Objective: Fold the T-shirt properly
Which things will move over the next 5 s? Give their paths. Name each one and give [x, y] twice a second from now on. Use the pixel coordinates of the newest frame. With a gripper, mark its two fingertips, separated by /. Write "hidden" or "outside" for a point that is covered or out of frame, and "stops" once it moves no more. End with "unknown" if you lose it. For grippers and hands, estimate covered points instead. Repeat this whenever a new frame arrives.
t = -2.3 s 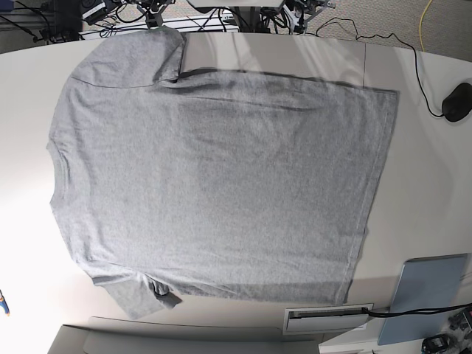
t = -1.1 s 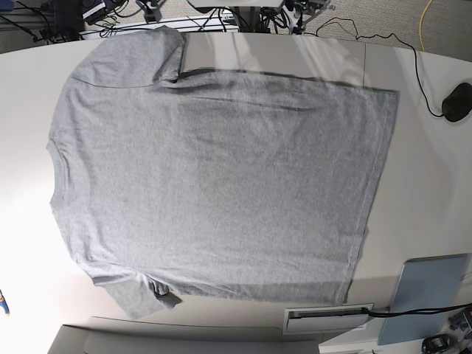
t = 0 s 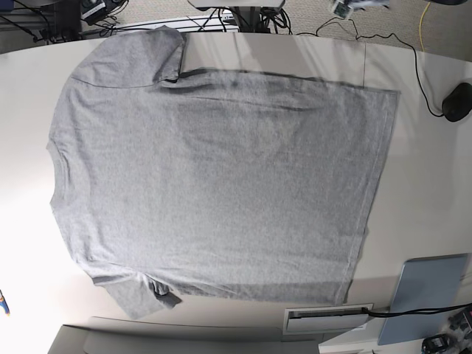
grey T-shirt: [214, 178] [214, 178] [214, 178] [214, 178] [214, 178] [214, 178] [214, 178] [213, 175] [210, 168] [207, 162] [205, 158]
robot's left gripper: [349, 12]/[342, 8] [377, 75]/[365, 62] [385, 104]/[378, 87] [391, 111]/[384, 95] [385, 102]/[383, 98] [372, 102]/[371, 100] [372, 102]/[371, 100] [372, 102]/[371, 100] [372, 102]/[371, 100] [370, 91]/[369, 89] [375, 56]/[374, 54]
robot's right gripper: outside [79, 23]/[70, 31] [75, 25]/[60, 39] [70, 41]/[56, 55] [64, 46]/[51, 61] [68, 47]/[59, 65] [86, 44]/[80, 61] [92, 51]/[85, 68] [99, 66]/[97, 71] [87, 57]/[86, 58] [75, 35]/[75, 36]

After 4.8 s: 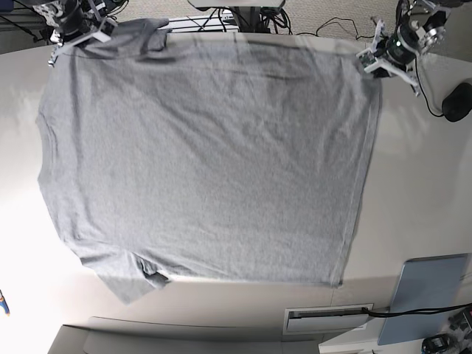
grey T-shirt: [205, 158] [204, 158] [203, 158] [202, 169] [202, 179] [202, 183] [202, 186] stops
robot's left gripper: [372, 71]/[371, 69] [387, 67]/[386, 65] [376, 94]/[375, 92] [378, 123]/[376, 122] [376, 134]/[374, 133] [377, 140]/[376, 139] [379, 158]/[378, 157] [377, 170]/[375, 169] [377, 172]/[373, 169] [372, 155]/[362, 148] [351, 109]/[341, 102]
robot's right gripper: [77, 41]/[76, 42] [70, 58]/[69, 60] [71, 99]/[70, 100] [63, 122]/[62, 123] [59, 134]/[58, 135] [58, 153]/[57, 154] [60, 153]/[58, 154] [59, 153]/[58, 154] [62, 151]/[54, 157] [68, 145]/[57, 152] [86, 101]/[76, 111]

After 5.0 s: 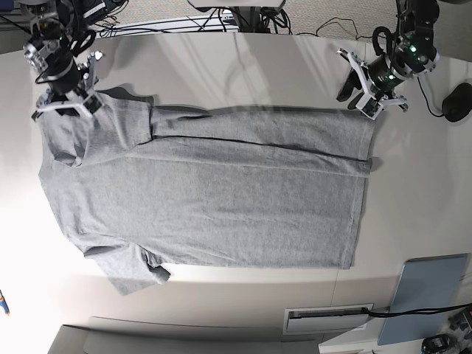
robot's right gripper: [86, 101]/[76, 111] [74, 84]/[66, 94] [75, 83]/[67, 93] [82, 87]/[75, 97] [80, 92]/[79, 93] [75, 112]/[74, 112] [73, 148]/[72, 148] [60, 206]/[60, 207] [73, 216]/[72, 216] [77, 173]/[77, 173] [109, 118]/[108, 118]

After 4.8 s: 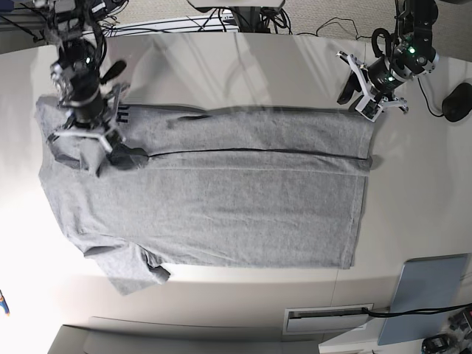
grey T-shirt: [202, 188] [202, 188] [202, 188] [202, 188] [202, 188] [202, 188] [202, 187] [203, 182] [205, 164] [207, 154] [207, 152]
robot's left gripper: [350, 111]/[341, 104] [350, 111]/[341, 104] [350, 111]/[341, 104] [351, 111]/[341, 104] [351, 111]/[341, 104] [348, 135]/[347, 135] [345, 144]/[344, 144] [351, 111]/[351, 111] [353, 74]/[353, 74] [370, 67]/[369, 67] [372, 68]/[372, 68]
robot's right gripper: [98, 135]/[97, 135] [137, 104]/[137, 105] [151, 105]/[151, 105] [164, 116]/[163, 117] [171, 111]/[159, 120] [106, 134]/[106, 134] [88, 120]/[87, 120] [87, 100]/[86, 100] [71, 64]/[71, 64] [66, 94]/[66, 94] [69, 83]/[68, 83]

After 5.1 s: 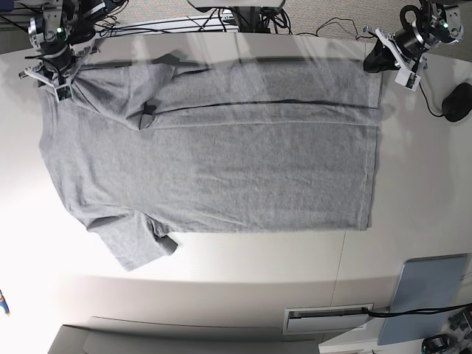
grey T-shirt: [207, 151] [203, 141] [203, 141] [204, 139] [210, 131] [215, 124] stops
robot's left gripper: [373, 68]/[372, 68] [376, 55]/[375, 55] [396, 74]/[395, 74] [352, 95]/[351, 95] [359, 71]/[359, 71] [377, 58]/[376, 58] [391, 98]/[374, 92] [415, 183]/[398, 184] [401, 199]/[385, 200] [394, 198]/[378, 199] [391, 201]/[374, 203]
robot's right gripper: [69, 78]/[68, 78] [64, 59]/[64, 59] [66, 64]/[65, 64] [66, 63]/[66, 64] [64, 58]/[64, 58] [68, 56]/[68, 56] [59, 106]/[47, 110] [64, 146]/[47, 150] [67, 143]/[50, 146] [88, 138]/[71, 143] [127, 135]/[110, 141]

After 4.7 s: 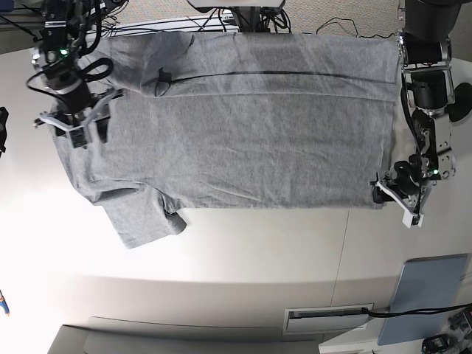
grey T-shirt: [218, 125] [218, 125] [218, 125] [218, 125] [218, 125] [218, 125] [219, 125] [222, 113] [224, 92] [225, 85] [226, 83]
robot's left gripper: [395, 200]/[378, 201] [389, 202]/[373, 203] [373, 199]/[372, 199] [374, 197]/[372, 197] [374, 196]/[373, 196] [374, 196]/[373, 196] [378, 204]/[377, 204] [397, 178]/[396, 177] [395, 127]/[394, 126] [393, 119]/[391, 118] [398, 121]/[397, 121]
robot's right gripper: [107, 135]/[90, 140] [126, 135]/[110, 142] [120, 142]/[103, 149] [107, 198]/[92, 201] [113, 221]/[99, 221] [118, 208]/[116, 208] [113, 206]/[112, 206] [100, 191]/[99, 191] [82, 124]/[81, 124] [75, 86]/[74, 87] [74, 84]/[72, 84]

